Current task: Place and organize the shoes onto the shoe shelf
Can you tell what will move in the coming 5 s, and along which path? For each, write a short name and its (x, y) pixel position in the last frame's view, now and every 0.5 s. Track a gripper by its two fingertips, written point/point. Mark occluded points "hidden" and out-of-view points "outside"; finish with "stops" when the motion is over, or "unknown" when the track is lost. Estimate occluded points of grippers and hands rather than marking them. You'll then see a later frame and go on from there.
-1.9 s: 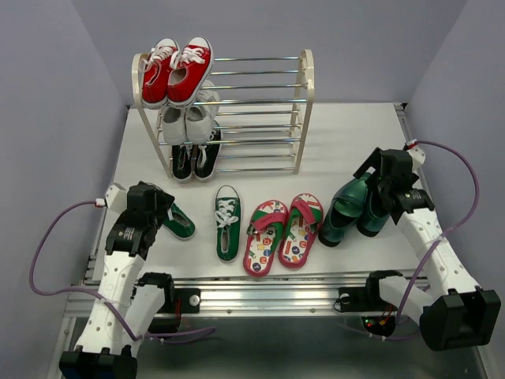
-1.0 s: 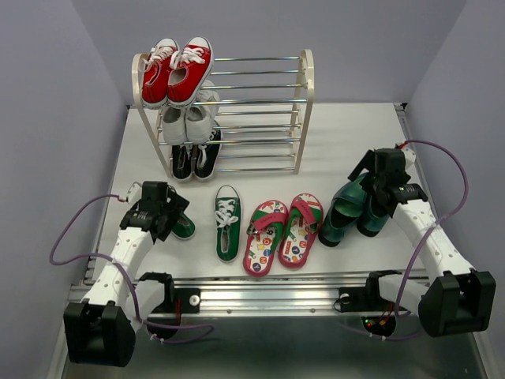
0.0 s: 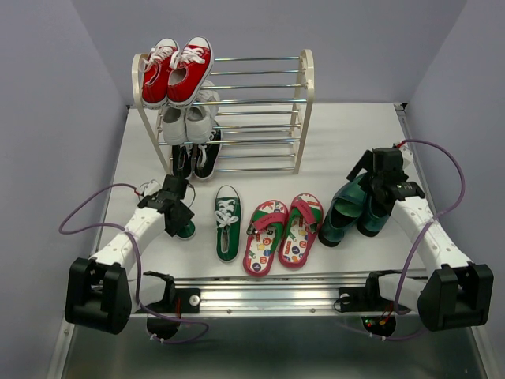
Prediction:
green canvas sneaker: (170, 210) (175, 212) (190, 199) (206, 194) (223, 194) (234, 187) (239, 174) (240, 159) (239, 147) (238, 142) (238, 141)
robot's left gripper: (178, 229)/(188, 220) (186, 226)/(186, 226) (202, 211)/(202, 211) (219, 210)/(219, 210) (231, 208)/(231, 208) (240, 204)/(240, 204) (246, 187)/(246, 187) (245, 174)/(245, 174) (241, 167)/(241, 167) (240, 162)/(240, 162) (242, 162)/(242, 162)

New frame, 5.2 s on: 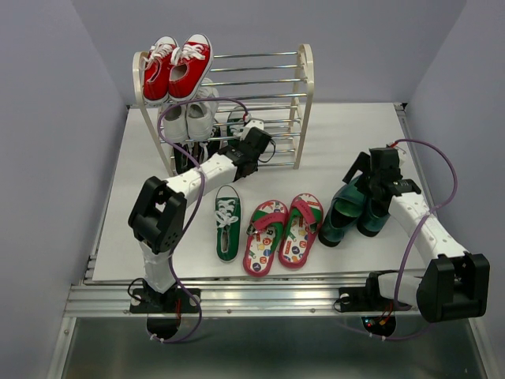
green canvas sneaker: (228, 223) (228, 223) (228, 223) (228, 223) (228, 223) (228, 223) (228, 223) (228, 223) (226, 225) (216, 207) (241, 187)
robot's left gripper: (242, 161)/(242, 161) (241, 160)/(241, 160) (241, 159)/(243, 159) (237, 157)/(246, 158) (239, 171)/(266, 173) (214, 224)/(242, 221) (218, 246)/(240, 244) (222, 247)/(231, 246) (222, 245)/(222, 245) (212, 232)/(212, 232) (233, 212)/(233, 212)

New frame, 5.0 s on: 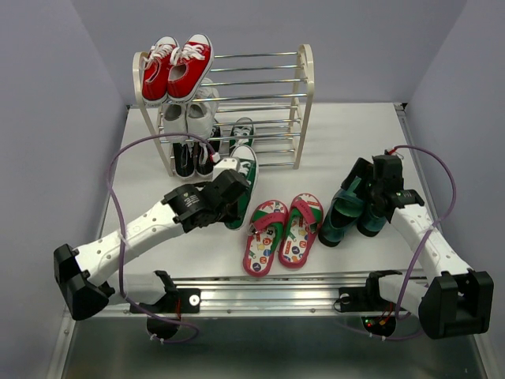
green canvas sneaker: (241, 187) (259, 181) (267, 167) (267, 148) (267, 141) (270, 134) (269, 132) (269, 132) (269, 134) (270, 140) (271, 141)
robot's left gripper: (233, 212)/(233, 212) (254, 205)/(254, 205) (262, 188)/(262, 188) (264, 168)/(264, 168) (265, 162)/(265, 162) (268, 156)/(268, 156) (269, 154)/(269, 154) (271, 153)/(271, 153) (268, 151)/(274, 150) (265, 148)/(279, 147) (263, 155)/(289, 155)

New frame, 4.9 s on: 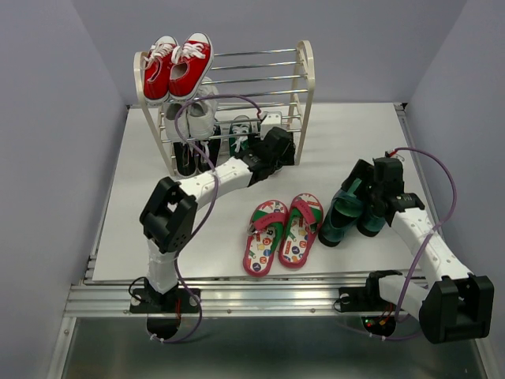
pink patterned flip-flop: (265, 238) (265, 238) (265, 238) (265, 237) (263, 229) (262, 207) (260, 174) (250, 135) (251, 121) (248, 110) (246, 105)
robot's left gripper: (263, 154)/(288, 154) (247, 190)/(273, 194) (233, 235)/(257, 239) (248, 238)/(257, 240) (252, 232)/(252, 232) (245, 217)/(245, 217) (252, 181)/(252, 181) (243, 141)/(243, 141) (239, 125)/(239, 125) (236, 118)/(236, 118) (235, 108)/(235, 108)

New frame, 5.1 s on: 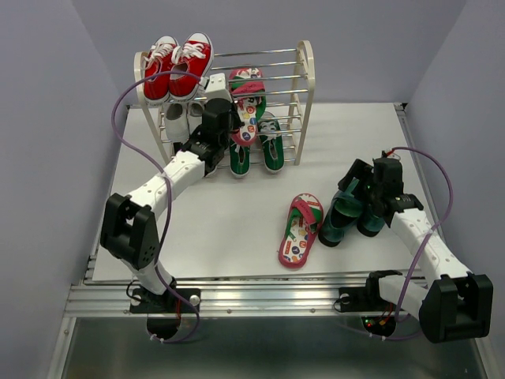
pink patterned flip-flop: (301, 230) (301, 230) (301, 230) (301, 230) (301, 230) (301, 230) (301, 230) (294, 216) (286, 191) (289, 161) (287, 141)
robot's left gripper: (235, 108)/(235, 108) (231, 108)/(232, 107) (221, 110)/(244, 104) (239, 136)/(267, 135) (223, 196)/(248, 192) (220, 194)/(245, 189) (219, 193)/(243, 188) (215, 194)/(240, 188) (212, 195)/(237, 188) stops
robot's right gripper: (340, 183)/(362, 195) (340, 183)/(362, 195) (340, 183)/(362, 195) (332, 186)/(356, 194) (287, 245)/(314, 240) (297, 240)/(312, 243) (306, 236)/(316, 238) (313, 225)/(314, 225) (300, 186)/(300, 185) (307, 154)/(307, 154) (305, 135)/(305, 135)

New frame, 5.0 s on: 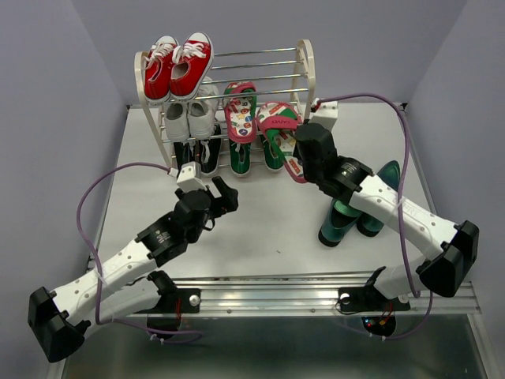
pink patterned flip-flop: (287, 141) (284, 132) (282, 120) (280, 112) (274, 106) stops
robot's left gripper: (211, 197)/(235, 191) (208, 197)/(232, 191) (202, 198)/(226, 190) (199, 201)/(223, 193) (194, 201)/(218, 192) (194, 201)/(218, 191) (196, 200)/(221, 191) (198, 200)/(223, 192) (205, 203)/(230, 196) (271, 194)/(297, 196) (316, 204)/(341, 213)
robot's right gripper: (305, 135)/(305, 135) (301, 127)/(301, 127) (300, 117)/(301, 117) (295, 111)/(295, 111) (288, 104)/(289, 104) (288, 103)/(288, 103) (282, 96)/(292, 102) (263, 101)/(289, 112) (287, 153)/(314, 160) (361, 174)/(386, 192) (378, 178)/(402, 199)

